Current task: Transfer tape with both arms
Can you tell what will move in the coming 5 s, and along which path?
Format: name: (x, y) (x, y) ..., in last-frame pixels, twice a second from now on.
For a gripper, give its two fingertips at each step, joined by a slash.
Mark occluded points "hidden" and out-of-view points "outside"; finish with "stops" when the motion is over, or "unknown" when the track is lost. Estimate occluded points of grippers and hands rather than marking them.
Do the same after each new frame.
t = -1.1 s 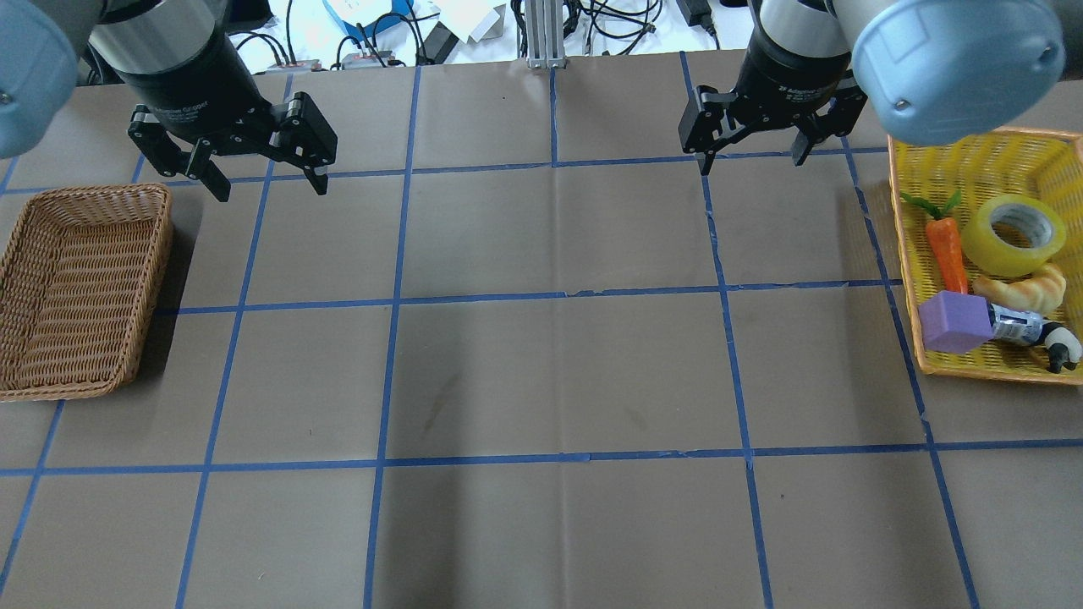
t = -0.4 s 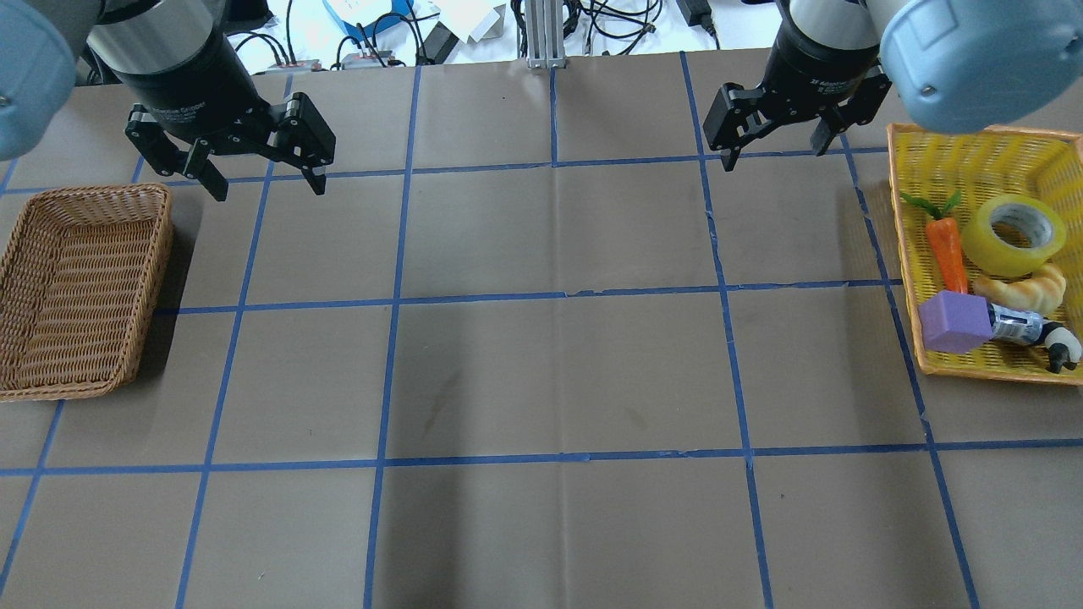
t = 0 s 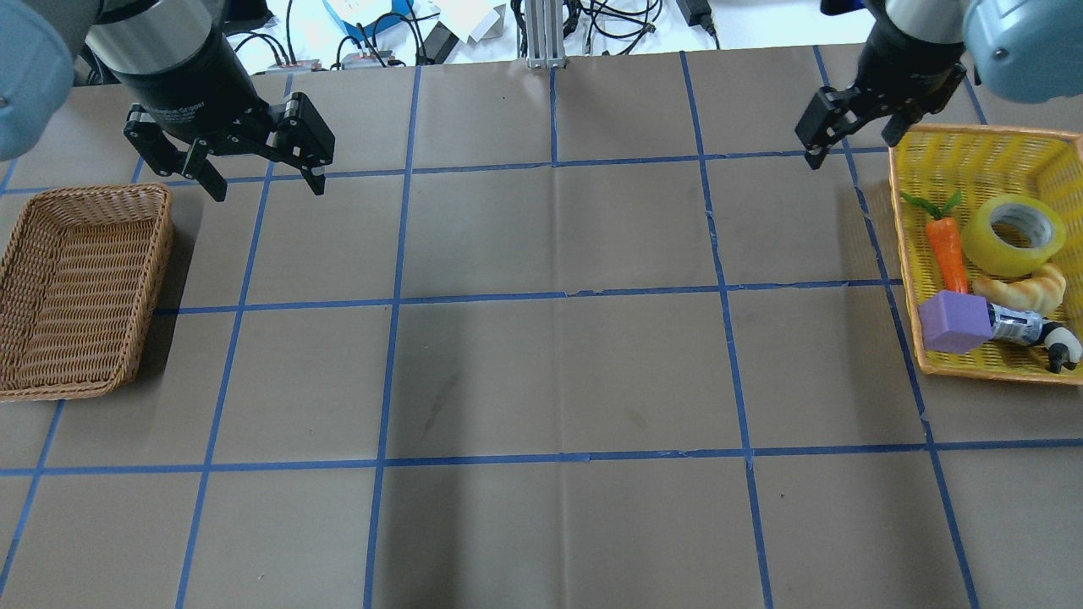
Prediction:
yellow tape roll: (1014, 235) (1014, 235) (1014, 235) (1015, 236) (944, 240) (828, 246) (712, 251) (560, 299) (483, 340) (477, 330) (477, 330)
robot's left gripper: (227, 194)/(318, 188) (230, 194)/(320, 188) (230, 194)/(320, 188) (230, 194)/(320, 188) (230, 194)/(320, 188) (229, 193)/(319, 187) (229, 193)/(319, 186) (230, 194)/(320, 187) (236, 197)/(325, 189) (261, 231)/(345, 220) (376, 307)/(442, 284)
robot's right gripper: (816, 162)/(888, 141) (932, 173)/(987, 146) (955, 211)/(1002, 187) (967, 245)/(1011, 227) (990, 249)/(1001, 245) (994, 210)/(1008, 207) (734, 210)/(749, 209) (513, 283)/(527, 287) (439, 307)/(479, 321) (545, 208)/(615, 218) (709, 176)/(789, 171)

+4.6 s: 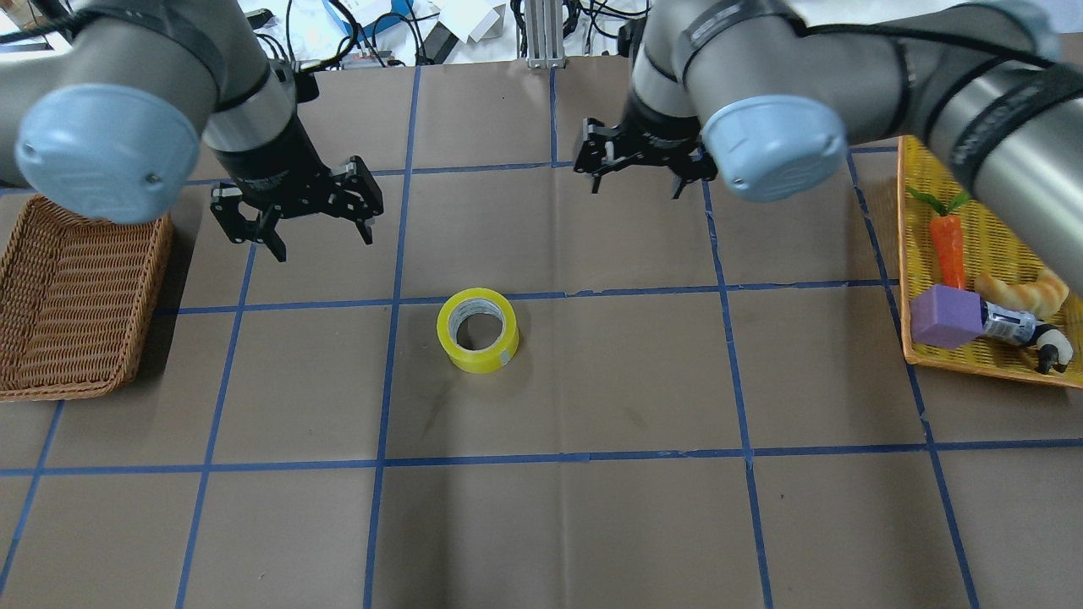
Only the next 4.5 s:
yellow tape roll: (477, 330) (477, 330) (489, 325) (474, 310) (338, 263) (240, 269) (143, 276) (96, 279) stops
robot's left gripper: (289, 255)/(367, 239) (406, 325)/(467, 302) (451, 348)/(496, 333) (456, 330)/(470, 325) (305, 277)/(319, 274) (106, 250)/(121, 250) (62, 274)/(74, 275) (33, 268)/(76, 270) (80, 231)/(147, 223) (227, 204)/(309, 190)
robot's right gripper: (597, 188)/(670, 194) (725, 180)/(806, 173) (733, 188)/(815, 180) (733, 191)/(814, 183) stops

